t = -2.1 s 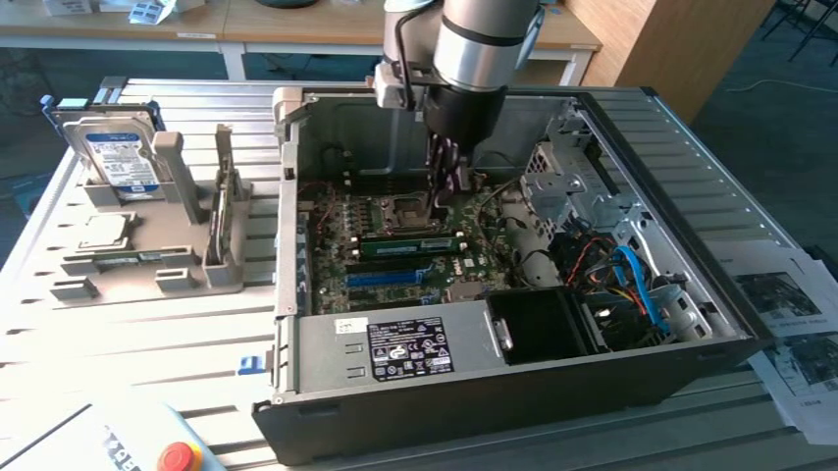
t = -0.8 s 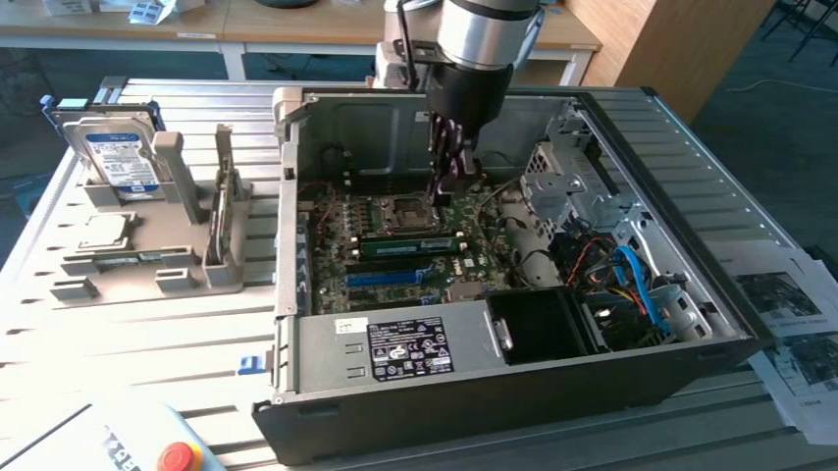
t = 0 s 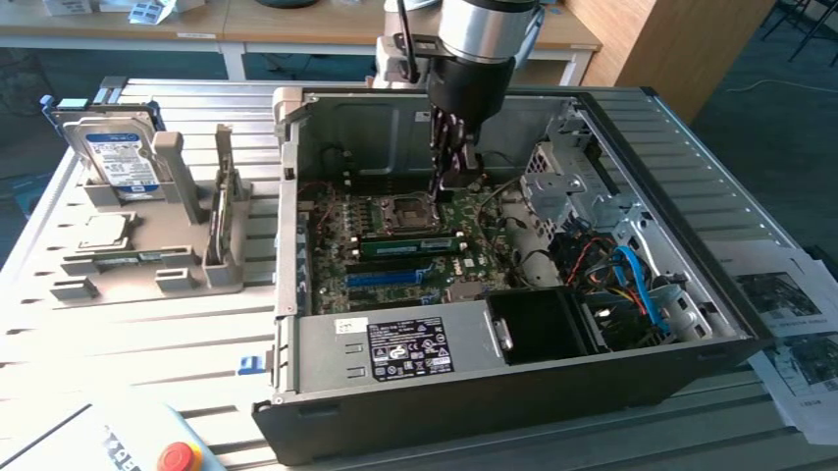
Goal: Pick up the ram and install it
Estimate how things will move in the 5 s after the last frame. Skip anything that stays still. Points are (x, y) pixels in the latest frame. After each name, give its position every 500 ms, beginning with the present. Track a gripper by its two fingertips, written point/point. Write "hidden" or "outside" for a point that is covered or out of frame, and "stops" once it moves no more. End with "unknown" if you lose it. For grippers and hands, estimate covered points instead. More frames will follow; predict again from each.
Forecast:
gripper: (447, 216)/(448, 224) (448, 216)/(449, 225) (450, 216)/(451, 225) (450, 215)/(451, 223) (451, 209)/(452, 217) (452, 203)/(453, 211) (453, 197)/(454, 205) stops

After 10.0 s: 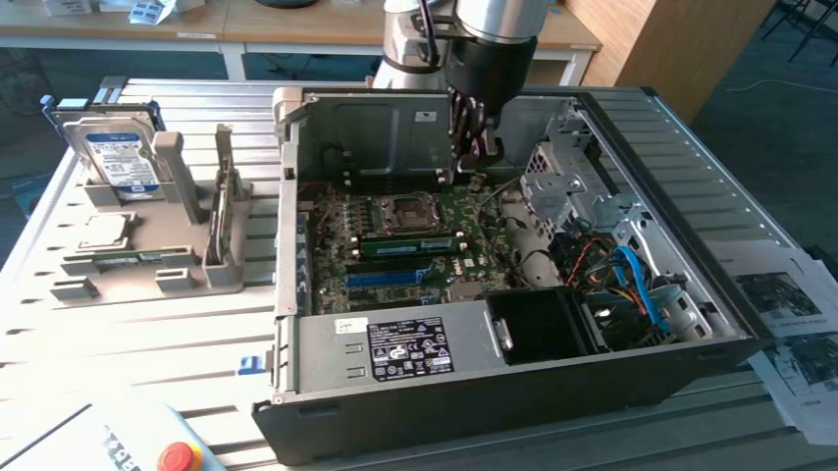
gripper: (467, 205)/(467, 205) (466, 209)/(466, 209) (466, 213)/(466, 213) (465, 217)/(465, 218) (464, 221)/(464, 221) (463, 224)/(463, 224) (463, 227)/(463, 227) (463, 229)/(463, 229) (462, 231)/(462, 231) (462, 234)/(462, 234) (461, 238)/(461, 238)

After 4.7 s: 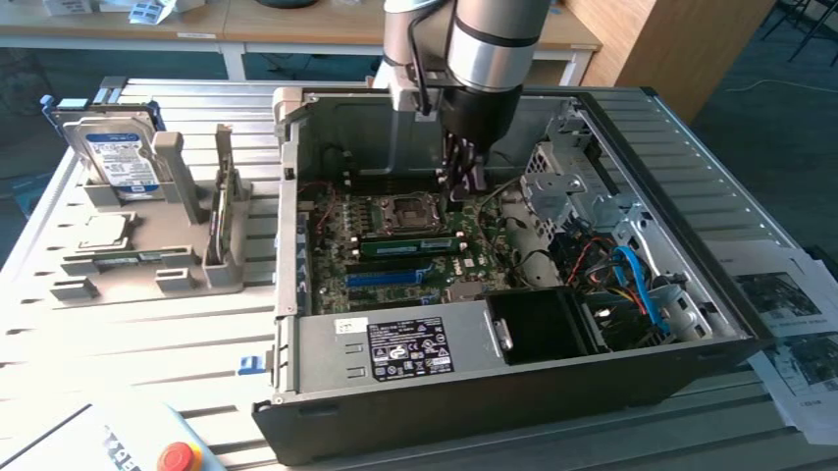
gripper: (461, 235)/(462, 235) (461, 240)/(461, 240) (460, 243)/(460, 243) (460, 246)/(460, 246) (459, 247)/(459, 247) (462, 247)/(462, 247) (467, 248)/(467, 248) stops

